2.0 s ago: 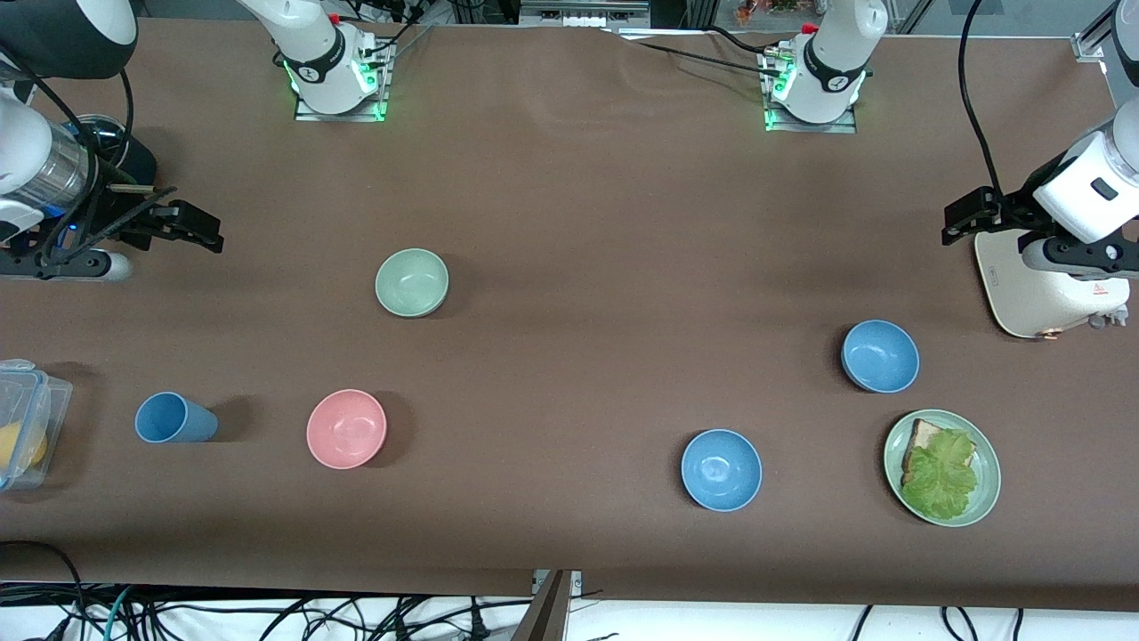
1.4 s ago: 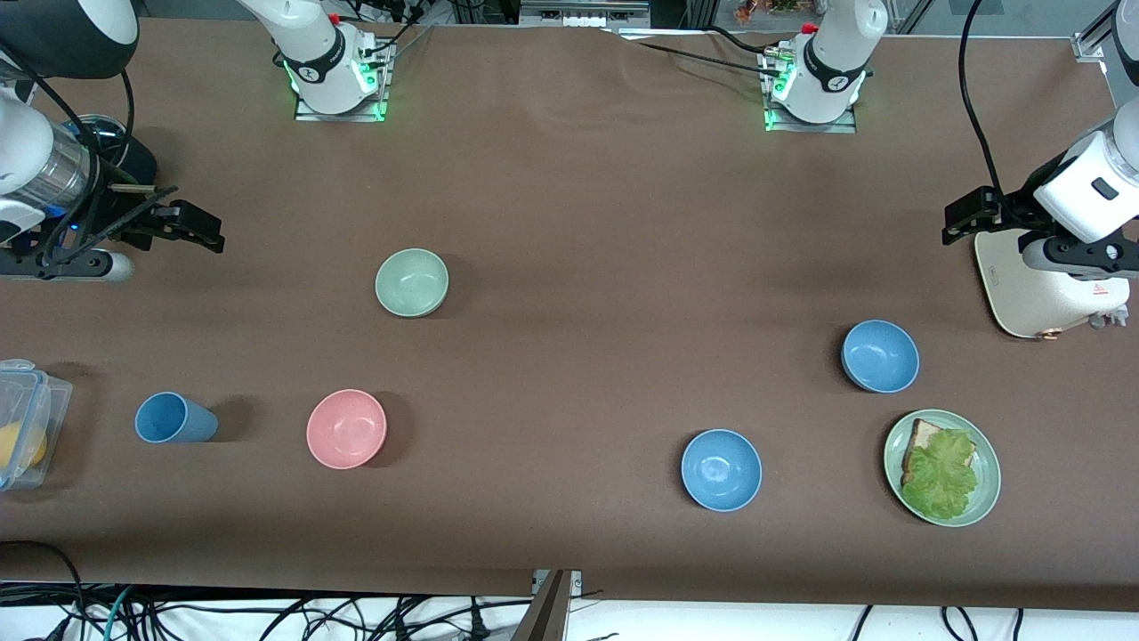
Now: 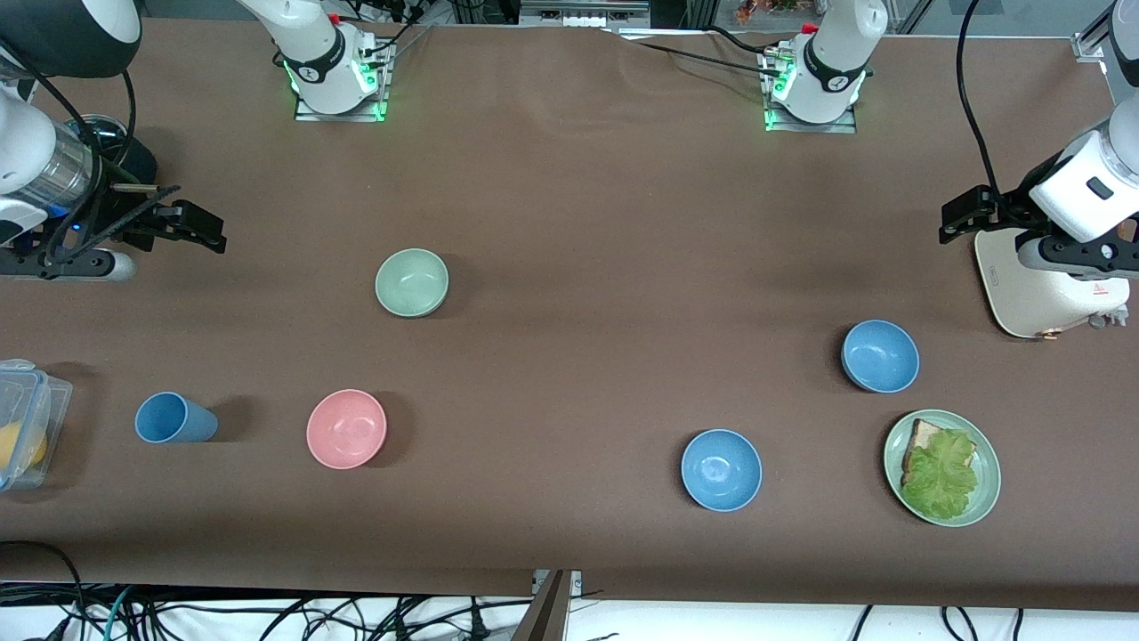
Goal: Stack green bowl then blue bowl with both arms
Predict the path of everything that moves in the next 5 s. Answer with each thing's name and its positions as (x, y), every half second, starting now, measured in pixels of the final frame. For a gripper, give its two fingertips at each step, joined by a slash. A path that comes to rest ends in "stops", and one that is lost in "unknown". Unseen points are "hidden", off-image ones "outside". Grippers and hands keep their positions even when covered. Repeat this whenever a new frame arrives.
robot's right gripper: (155, 245)/(220, 247) (152, 248)/(218, 250) (149, 248)/(215, 251) (150, 249)/(216, 252) (161, 254)/(227, 255) (188, 248)/(253, 247) (204, 246)/(269, 244) (204, 246)/(268, 241) (199, 248)/(263, 241) (195, 252)/(260, 244) (190, 252)/(255, 246)

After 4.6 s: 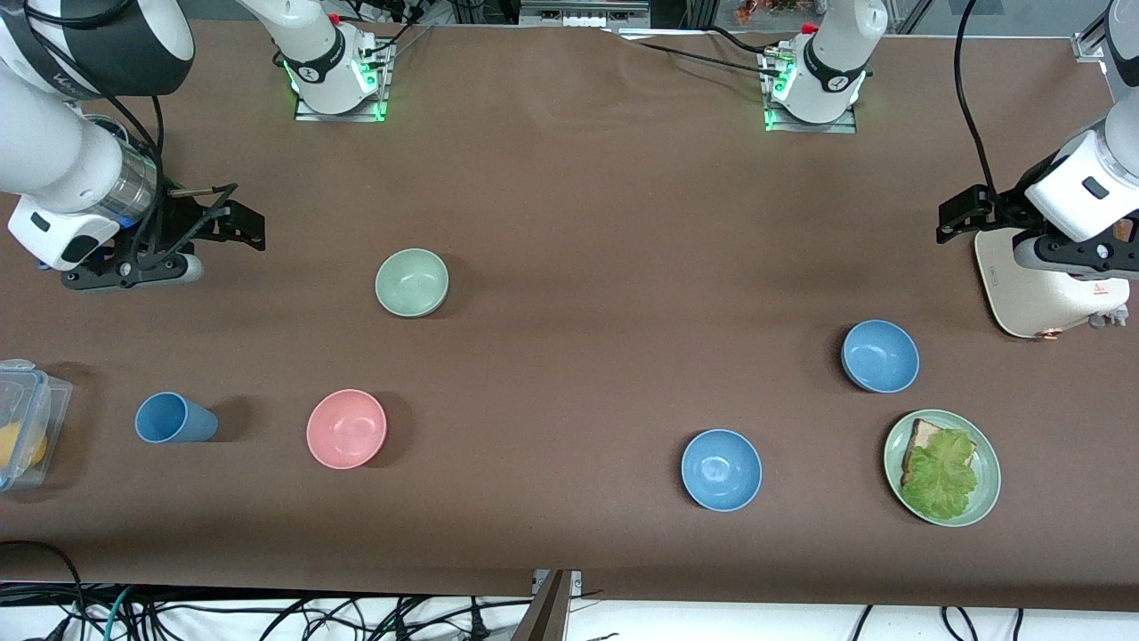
green bowl: (411, 283) (411, 283) (411, 283) (411, 283) (411, 283) (413, 282) (426, 283) (477, 296) (589, 306) (617, 312) (614, 312)
robot's left gripper: (942, 235)/(1012, 243) (944, 236)/(1014, 243) (944, 236)/(1014, 243) (944, 236)/(1014, 243) (944, 236)/(1014, 243) (942, 236)/(1012, 243) (943, 236)/(1013, 243) (944, 236)/(1014, 243) (945, 236)/(1015, 244) (959, 250)/(1027, 253) (954, 336)/(1002, 332)
robot's right gripper: (195, 252)/(259, 244) (192, 252)/(256, 245) (285, 280)/(337, 272) (351, 282)/(397, 274) (368, 286)/(412, 277) (375, 289)/(402, 284) (387, 290)/(389, 290) (441, 304)/(443, 304) (565, 304)/(567, 304) (580, 309)/(587, 310) (530, 322)/(572, 329)

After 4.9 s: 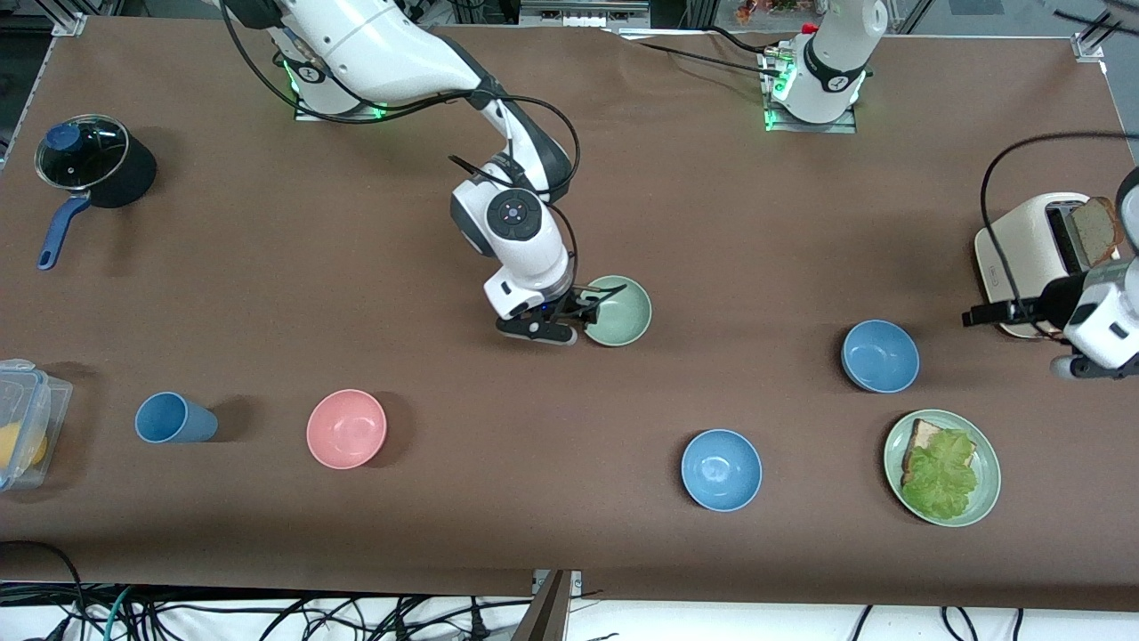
blue bowl: (879, 356) (879, 356) (880, 357) (871, 361) (776, 341) (681, 322) (612, 308) stops
robot's left gripper: (966, 319)/(1018, 315) (908, 362)/(948, 360) (886, 354)/(906, 354) (905, 365)/(907, 365) (839, 337)/(841, 337) (698, 311)/(700, 311) (633, 298)/(635, 298) (640, 301)/(643, 301) (637, 299)/(669, 295) (782, 276)/(841, 267) (892, 285)/(954, 272)
robot's right gripper: (549, 319)/(583, 324) (421, 343)/(473, 350) (276, 298)/(336, 298) (180, 258)/(245, 255) (142, 250)/(210, 246) (117, 245)/(187, 243) (109, 241)/(179, 240) (117, 239)/(187, 237) (120, 239)/(190, 237) stops

